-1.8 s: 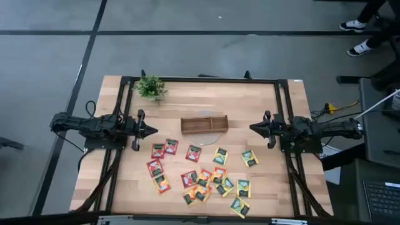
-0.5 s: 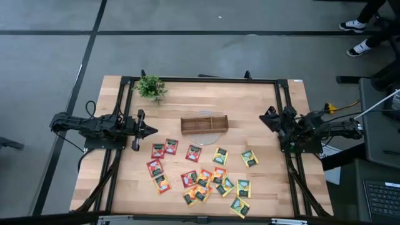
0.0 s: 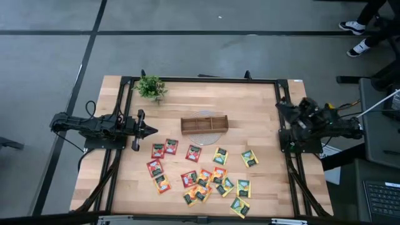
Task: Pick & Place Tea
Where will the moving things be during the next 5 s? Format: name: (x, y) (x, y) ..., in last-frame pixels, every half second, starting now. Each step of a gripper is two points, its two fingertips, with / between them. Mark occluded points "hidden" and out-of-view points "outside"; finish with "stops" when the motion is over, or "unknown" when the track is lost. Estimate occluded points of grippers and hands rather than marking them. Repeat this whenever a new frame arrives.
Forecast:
robot's right gripper: (279, 106)/(278, 104) (267, 107)/(266, 105) (247, 118)/(247, 117) (234, 137)/(234, 136) (237, 156)/(237, 155) (239, 160)/(240, 159) (245, 159)/(246, 158) (248, 163)/(249, 162) (255, 163)/(256, 163) (257, 164)/(258, 164) (256, 161)/(257, 160)

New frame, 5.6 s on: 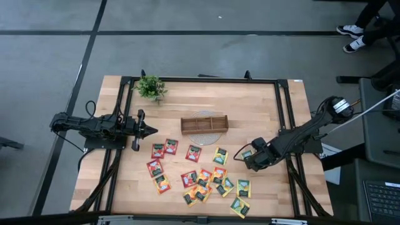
robot's left gripper: (158, 131)/(158, 132) (158, 131)/(158, 132) (158, 131)/(158, 132) (158, 131)/(158, 132) (158, 131)/(158, 132) (134, 111)/(134, 111) (132, 104)/(132, 104) (163, 112)/(163, 113) (186, 119)/(185, 124) (199, 123)/(199, 129) (202, 121)/(201, 126)

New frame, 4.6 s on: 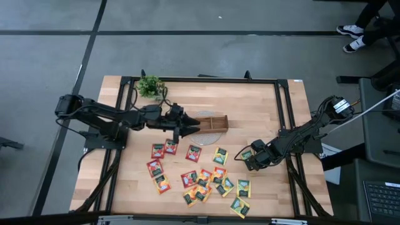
yellow-green tea bag: (249, 158) (249, 158) (248, 159) (247, 159) hidden (247, 159) (247, 159) (246, 158) (245, 157) (242, 156) (239, 155)
robot's right gripper: (257, 163)/(258, 163) (257, 163)/(258, 163) (253, 166)/(255, 165) (250, 168)/(251, 167) (250, 165)/(258, 165) (250, 167)/(260, 168) (250, 167)/(259, 168) (250, 162)/(259, 163) (251, 158)/(259, 159) (254, 157)/(255, 157) (251, 153)/(251, 153)

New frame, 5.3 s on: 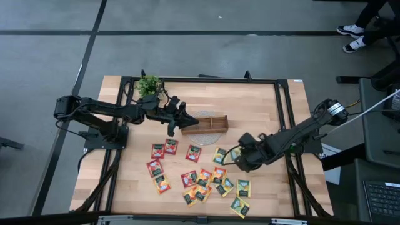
yellow-green tea bag: (238, 155) (226, 142) (216, 133) (209, 129) (205, 129) (202, 130) (201, 130) (202, 131) (201, 131) (202, 131) (208, 128)
robot's left gripper: (199, 122)/(199, 122) (199, 127)/(197, 130) (198, 127)/(197, 131) (197, 128)/(197, 131) (196, 128)/(197, 130) (195, 130)/(195, 132) (195, 131)/(195, 131) (196, 133)/(196, 134) stops
robot's right gripper: (243, 151)/(243, 151) (229, 135)/(229, 135) (220, 126)/(220, 126) (211, 124)/(211, 124) (206, 124)/(206, 124) (204, 124)/(204, 124) (202, 125)/(202, 123) (205, 130)/(205, 121) (204, 131)/(205, 121) (204, 129)/(204, 128) (210, 129)/(210, 129)

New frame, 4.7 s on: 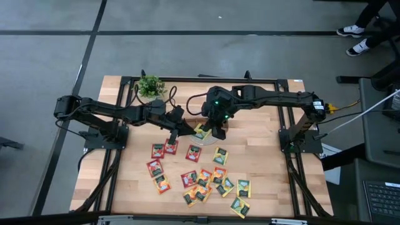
yellow-green tea bag: (202, 131) (212, 125) (217, 122) (218, 120) stops
robot's right gripper: (204, 129)/(204, 129) (215, 126)/(215, 126) (219, 120)/(219, 120) (219, 114)/(219, 114) (221, 118)/(221, 118) (219, 119)/(219, 119) (219, 119)/(219, 117) (218, 118)/(217, 113) (222, 127)/(223, 121) (227, 151)/(229, 146) (232, 179)/(236, 175)

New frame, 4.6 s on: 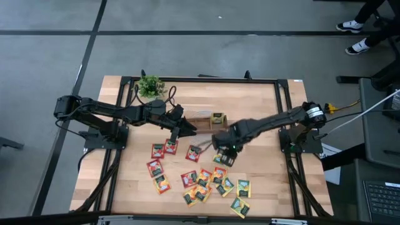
robot's right gripper: (230, 156)/(233, 151) (234, 179)/(239, 176) (246, 183)/(251, 180) (245, 188)/(254, 183) (245, 183)/(254, 178) (247, 183)/(249, 182) (248, 182)/(248, 182) (249, 179)/(249, 179) (245, 184)/(253, 177) (245, 187)/(253, 181) (245, 188)/(250, 184)

